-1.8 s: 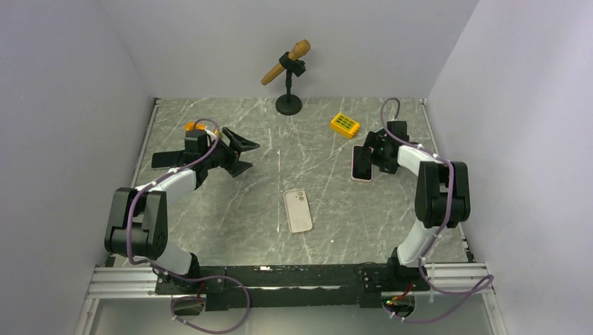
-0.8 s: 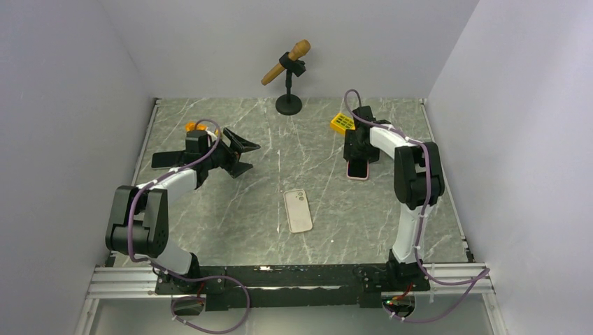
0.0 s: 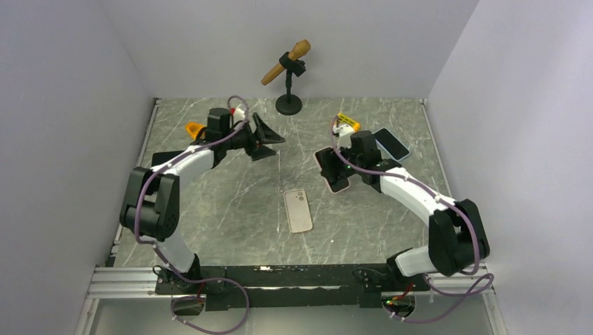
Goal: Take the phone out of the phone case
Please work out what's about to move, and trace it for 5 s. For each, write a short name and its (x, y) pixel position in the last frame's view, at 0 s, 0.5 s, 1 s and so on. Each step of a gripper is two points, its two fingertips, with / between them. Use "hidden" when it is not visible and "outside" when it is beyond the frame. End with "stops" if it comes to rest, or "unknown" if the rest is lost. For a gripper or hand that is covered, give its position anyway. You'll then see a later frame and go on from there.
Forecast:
black phone with pink edge: (332, 170) (318, 178) (306, 170) (276, 142) (275, 138) (290, 142) (297, 154) (302, 167) (307, 181) (298, 170) (298, 170)
pink phone case: (332, 170) (318, 178) (306, 170) (276, 142) (275, 138) (290, 142) (297, 154) (302, 167) (307, 181) (298, 170) (298, 170)
robot's left gripper: (275, 153)/(284, 141) (305, 170)/(313, 167) (303, 171)/(304, 171) (270, 138)/(270, 137) (278, 141)/(278, 140) (281, 147)/(285, 138) (275, 144)/(286, 140) (312, 166)/(317, 171) (309, 181)/(309, 182) (296, 171)/(296, 171) (297, 167)/(297, 167)
robot's right gripper: (323, 173)/(339, 165) (309, 183)/(323, 167) (309, 185)/(330, 167) (301, 164)/(317, 166) (287, 141)/(294, 146) (294, 139)/(295, 140) (322, 155)/(324, 155) (322, 171)/(324, 171) (317, 172)/(317, 172) (309, 162)/(310, 162) (303, 152)/(302, 152)

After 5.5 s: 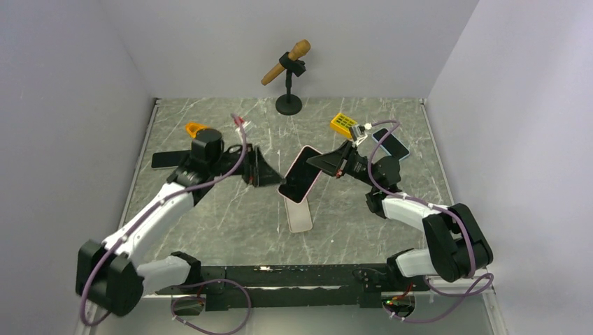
black phone with pink edge: (300, 175) (298, 179) (296, 183) (295, 185) (293, 187) (291, 182) (291, 176) (293, 173) (294, 170) (298, 170) (300, 167)
pink phone case: (300, 175) (298, 179) (296, 183) (295, 185) (293, 187) (291, 182) (291, 176) (293, 173) (294, 170) (298, 170) (300, 167)
robot's left gripper: (278, 175)/(286, 180) (277, 199)/(281, 200) (280, 198)/(282, 199) (280, 198)/(281, 200) (279, 202)/(280, 204) (278, 201)/(279, 202) (276, 191)/(278, 194) (280, 191)/(281, 195) (282, 188)/(282, 193) (289, 191)/(288, 195) (274, 182)/(282, 198)
robot's right gripper: (308, 159)/(308, 159) (304, 164)/(304, 165) (300, 168)/(300, 168) (299, 168)/(299, 168) (296, 170)/(296, 171) (294, 165)/(293, 166) (291, 158)/(290, 159) (293, 157)/(292, 158) (294, 152)/(293, 153) (291, 154)/(290, 156) (295, 149)/(293, 151)

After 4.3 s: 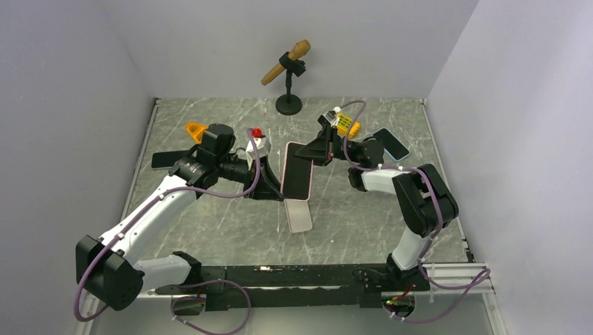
black phone with pink edge: (297, 171) (299, 168) (298, 161) (297, 162) (295, 162) (293, 157) (291, 149) (289, 148) (290, 152) (291, 153) (293, 168)
pink phone case: (297, 171) (299, 168) (298, 161) (297, 162) (295, 162) (293, 157) (291, 149) (289, 148) (290, 152) (290, 153) (293, 168)
robot's left gripper: (285, 192)/(284, 197) (287, 176)/(288, 178) (271, 186)/(277, 200) (281, 178)/(282, 184) (283, 181)/(283, 183) (279, 174)/(278, 179) (276, 159)/(278, 162) (279, 168)/(283, 168) (285, 169)/(285, 169) (278, 158)/(279, 159) (257, 183)/(268, 184)
robot's right gripper: (295, 154)/(294, 155) (289, 153)/(288, 155) (297, 142)/(296, 144) (295, 142)/(293, 144) (293, 143)/(292, 145) (289, 135)/(288, 138) (294, 124)/(292, 126) (286, 127)/(284, 128) (283, 127)/(282, 128) (290, 127)/(288, 130) (288, 148)/(287, 150)

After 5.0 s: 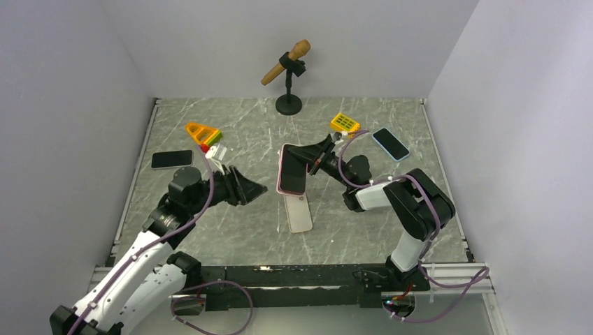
black phone with pink edge: (293, 169) (294, 172) (294, 172) (293, 173) (288, 168) (269, 154) (260, 149) (260, 151) (259, 152) (256, 148) (270, 171)
pink phone case: (293, 169) (294, 172) (294, 172) (293, 173) (288, 168) (269, 154) (260, 149) (260, 151) (259, 152) (256, 148) (246, 134)
robot's left gripper: (258, 186)/(267, 187) (277, 197)/(278, 196) (279, 193)/(280, 192) (284, 192)/(285, 190) (291, 184)/(291, 184) (272, 165)/(272, 164) (267, 162)/(267, 161) (266, 163)/(266, 163) (266, 164)/(266, 164) (265, 163)/(265, 162) (277, 188)/(277, 188)
robot's right gripper: (289, 148)/(288, 150) (290, 151)/(289, 153) (290, 152)/(289, 154) (283, 156)/(282, 157) (284, 162)/(283, 166) (298, 171)/(295, 176) (280, 166)/(279, 167) (274, 168)/(274, 170) (278, 174)/(277, 177) (264, 166)/(263, 166) (252, 148)/(252, 148)

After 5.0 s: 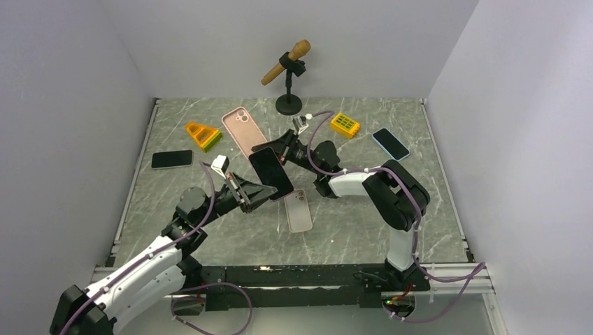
black phone with pink edge: (271, 173) (219, 176) (192, 177) (183, 177) (174, 177) stops
pink phone case: (246, 132) (296, 139) (318, 149) (320, 160) (322, 172) (322, 185) (322, 194) (322, 203) stops
robot's left gripper: (276, 189)/(276, 188) (235, 172)/(236, 172) (183, 186)/(183, 186) (181, 180)/(181, 180) (180, 178)/(180, 176) (186, 182)/(182, 165) (193, 189)/(188, 166) (200, 182)/(197, 159) (206, 169)/(212, 148) (230, 105)/(249, 99) (236, 115)/(252, 111)
robot's right gripper: (253, 148)/(253, 148) (309, 163)/(309, 164) (324, 161)/(325, 162) (328, 163)/(330, 164) (326, 180)/(328, 181) (324, 199)/(326, 199) (329, 203)/(330, 204) (323, 216)/(324, 218) (320, 210)/(338, 221) (351, 181)/(371, 196) (393, 150)/(408, 168)

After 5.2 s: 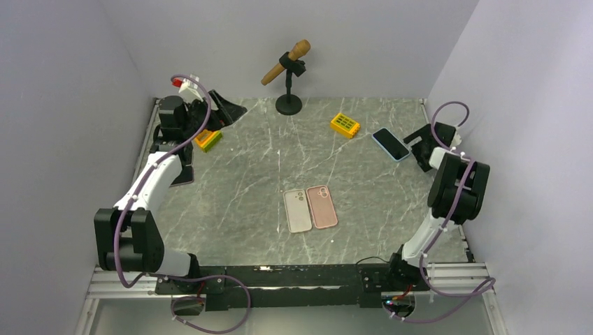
phone in light blue case: (391, 144) (391, 144) (382, 144) (379, 150) (372, 169) (353, 163) (333, 157) (326, 156) (331, 157) (341, 158) (342, 160)
robot's left gripper: (230, 115)/(245, 109) (228, 114)/(242, 107) (229, 115)/(241, 107) (228, 117)/(238, 109) (246, 127)/(256, 119) (295, 146)/(304, 146) (309, 162)/(320, 167) (312, 168)/(313, 168) (328, 171)/(329, 172) (333, 170)/(333, 171) (333, 169)/(333, 174)
robot's right gripper: (406, 142)/(418, 162) (398, 132)/(412, 148) (372, 147)/(394, 153) (371, 145)/(389, 148) (365, 168)/(382, 176) (349, 160)/(356, 174) (330, 149)/(335, 164) (316, 153)/(322, 167) (349, 144)/(362, 150) (346, 156)/(346, 155) (346, 157)/(346, 157)

